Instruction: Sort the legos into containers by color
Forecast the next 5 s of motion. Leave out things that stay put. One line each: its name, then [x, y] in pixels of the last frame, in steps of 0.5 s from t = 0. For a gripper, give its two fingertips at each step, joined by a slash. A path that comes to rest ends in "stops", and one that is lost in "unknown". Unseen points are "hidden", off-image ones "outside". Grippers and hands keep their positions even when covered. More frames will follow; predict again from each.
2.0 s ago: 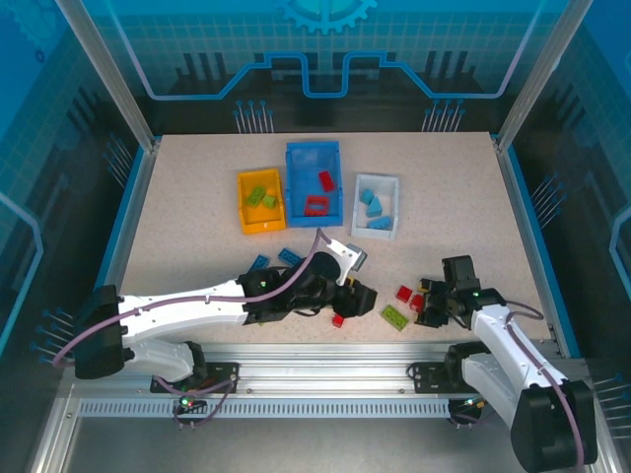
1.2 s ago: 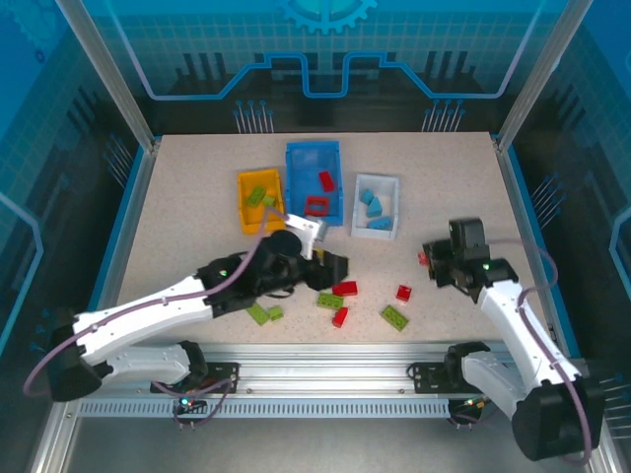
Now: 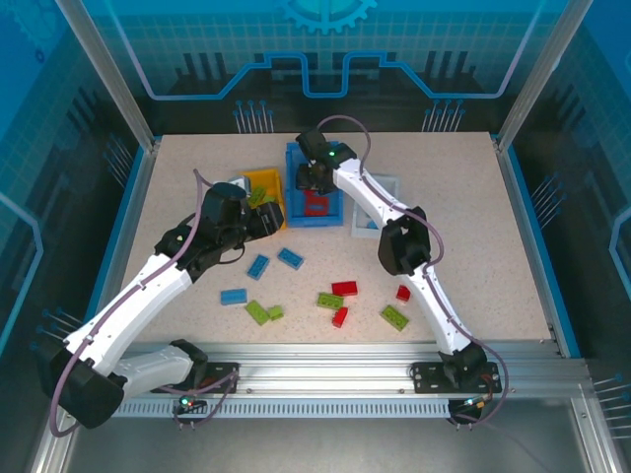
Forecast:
long green brick: [257, 312] [257, 312] [257, 312] [257, 312] [257, 312] [260, 308] [261, 296] hidden [263, 212] [266, 214] [268, 215]
robot's left gripper: [257, 218]/[277, 212] [253, 227]/[274, 220] [229, 252]/[250, 245] [231, 304]/[249, 293] [243, 319]/[262, 304] [255, 313]/[266, 303] [253, 293]/[263, 286] [252, 202]/[262, 198] [252, 205]/[266, 202] [246, 192]/[267, 186] [233, 256]/[254, 247]
robot's right gripper: [302, 184]/[318, 185] [294, 163]/[312, 163] [306, 207]/[326, 200] [296, 283]/[313, 267] [287, 294]/[303, 274] [286, 292]/[302, 273] [293, 287]/[310, 270] [300, 227]/[321, 218] [294, 228]/[315, 219] [299, 249]/[320, 237] [289, 269]/[308, 251]

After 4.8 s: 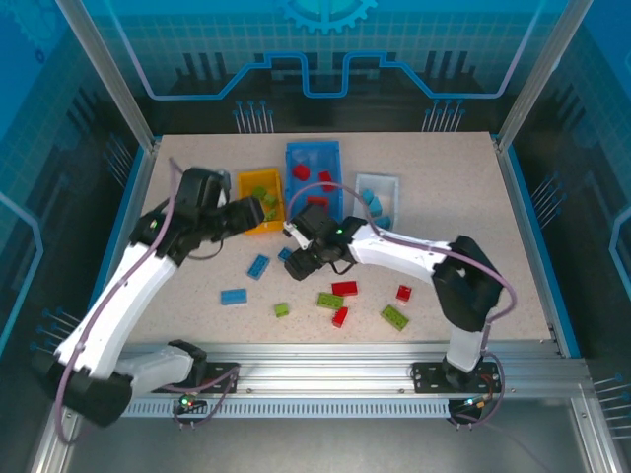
long blue brick: [290, 258] hidden hidden hidden hidden hidden [357, 217] stops
robot's left gripper: [235, 220]/[258, 212] [230, 267]/[251, 258] [238, 265]/[257, 255] [308, 251]/[328, 248] [327, 257]/[350, 258] [336, 261]/[356, 276] [343, 270]/[355, 295] [344, 285]/[350, 298] [340, 261]/[345, 269] [309, 166]/[318, 170] [308, 181]/[318, 182]
robot's right gripper: [294, 267]/[314, 251] [285, 268]/[300, 252] [297, 262]/[304, 256] [365, 212]/[374, 211] [357, 214]/[374, 216] [370, 197]/[387, 198] [394, 246]/[418, 249] [395, 251]/[418, 254] [385, 251]/[404, 252] [353, 228]/[371, 225] [341, 215]/[360, 213]

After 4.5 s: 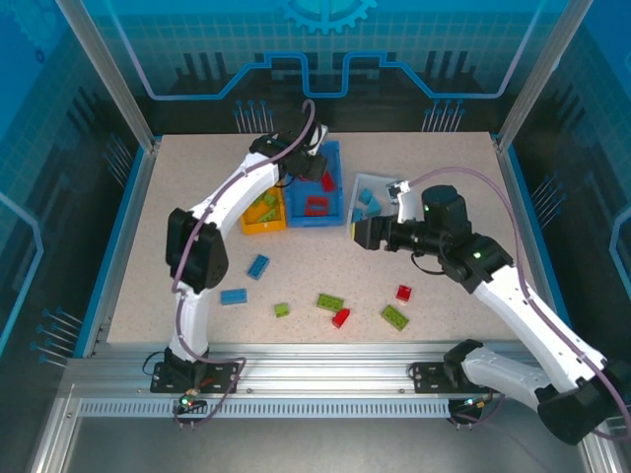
long blue brick: [258, 266] [258, 266] [258, 266] [258, 266] [258, 266] [258, 266] [291, 250] [332, 230] [373, 210] [375, 207] [378, 204]
robot's left gripper: [309, 166]/[318, 169] [308, 181]/[319, 183] [302, 170]/[322, 171] [243, 201]/[266, 195] [185, 274]/[206, 262] [183, 279]/[204, 267] [187, 278]/[208, 267] [236, 264]/[255, 255] [307, 252]/[327, 251] [315, 252]/[335, 252] [328, 269]/[349, 281]
robot's right gripper: [352, 227]/[370, 224] [341, 215]/[360, 213] [344, 220]/[364, 217] [296, 262]/[320, 252] [251, 265]/[279, 267] [249, 265]/[273, 269] [258, 265]/[268, 267] [313, 232]/[324, 235] [371, 197]/[381, 199] [373, 190]/[391, 192] [377, 175]/[401, 179]

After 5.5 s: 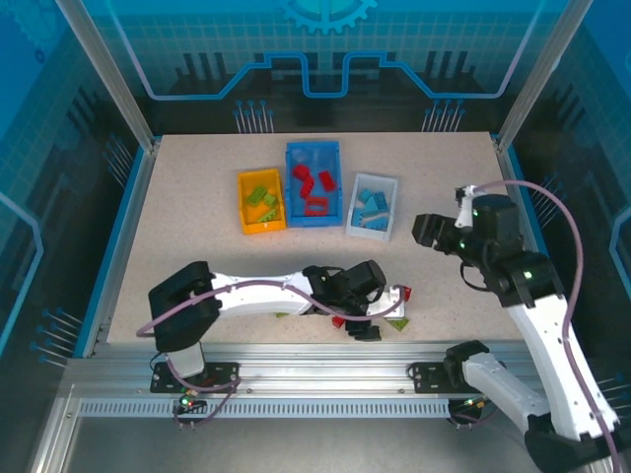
long green brick: [394, 317] [394, 317] [392, 313] [378, 292] hidden hidden hidden [257, 208] stops
long blue brick: hidden hidden hidden [234, 297] [234, 297] [234, 297] [234, 297] [234, 297] [234, 297] [234, 296] [247, 279]
robot's left gripper: [379, 303]/[379, 332] [402, 304]/[395, 331] [399, 310]/[394, 328] [389, 305]/[388, 316] [290, 202]/[299, 207] [259, 193]/[269, 193] [250, 203]/[268, 202] [242, 191]/[264, 187] [184, 271]/[204, 257] [171, 306]/[190, 290] [172, 306]/[191, 290]
robot's right gripper: [419, 221]/[446, 227] [424, 242]/[449, 247] [423, 244]/[448, 250] [420, 244]/[443, 248] [339, 254]/[361, 245] [288, 235]/[311, 226] [287, 230]/[312, 222] [297, 248]/[320, 234] [241, 310]/[253, 283] [234, 305]/[243, 283] [241, 298]/[245, 289]

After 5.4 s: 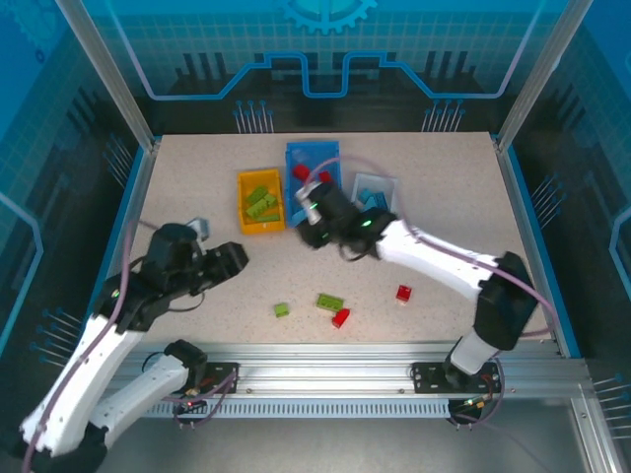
long blue brick: [303, 215] [337, 213] [371, 210] [378, 210] [378, 210] [378, 210] [378, 210] [378, 210] [378, 210] hidden hidden
small red brick: [403, 293] [403, 293] [403, 293] [403, 293] [403, 293] [403, 293] [403, 293] [402, 295] [365, 238] hidden hidden
robot's left gripper: [226, 265]/[245, 255] [309, 252]/[331, 254] [322, 251]/[344, 256] [336, 255]/[358, 269] [392, 286]/[399, 316] [398, 275]/[398, 304] [404, 283]/[402, 306] [405, 295]/[404, 305] [363, 231]/[368, 240] [317, 173]/[327, 174] [313, 188]/[328, 189]
robot's right gripper: [302, 230]/[312, 225] [367, 199]/[376, 201] [366, 198]/[385, 202] [377, 176]/[400, 180] [429, 227]/[458, 232] [432, 252]/[460, 255] [432, 253]/[459, 257] [432, 254]/[459, 258] [418, 244]/[444, 247] [347, 232]/[373, 227] [333, 220]/[359, 214]

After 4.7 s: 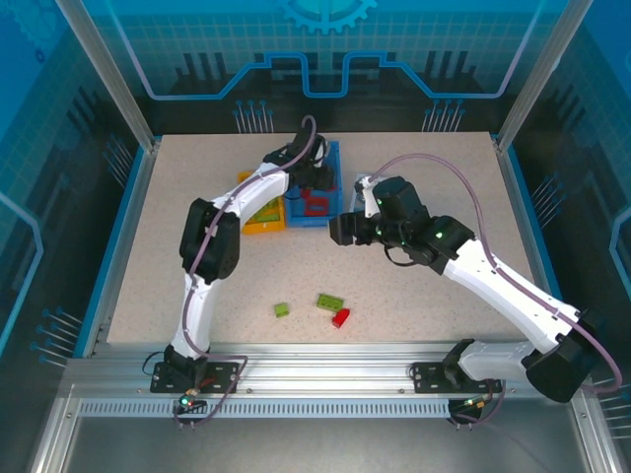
sloped red brick: [341, 317] [341, 317] [341, 317] [341, 317] [341, 317] [341, 318] [341, 319] [341, 319] hidden [304, 200] [302, 202]
robot's left gripper: [318, 180]/[327, 181] [310, 190]/[329, 189] [291, 176]/[312, 172] [257, 248]/[277, 242] [249, 270]/[269, 263] [253, 276]/[273, 270] [255, 276]/[274, 270] [256, 275]/[275, 270] [248, 247]/[267, 241] [258, 235]/[277, 228] [268, 237]/[287, 232]
robot's right gripper: [334, 224]/[359, 218] [334, 220]/[360, 215] [341, 236]/[367, 227] [334, 294]/[358, 276] [339, 308]/[365, 295] [329, 315]/[353, 319] [331, 316]/[350, 322] [341, 313]/[348, 316] [315, 237]/[322, 238] [302, 203]/[309, 203] [295, 196]/[310, 198]

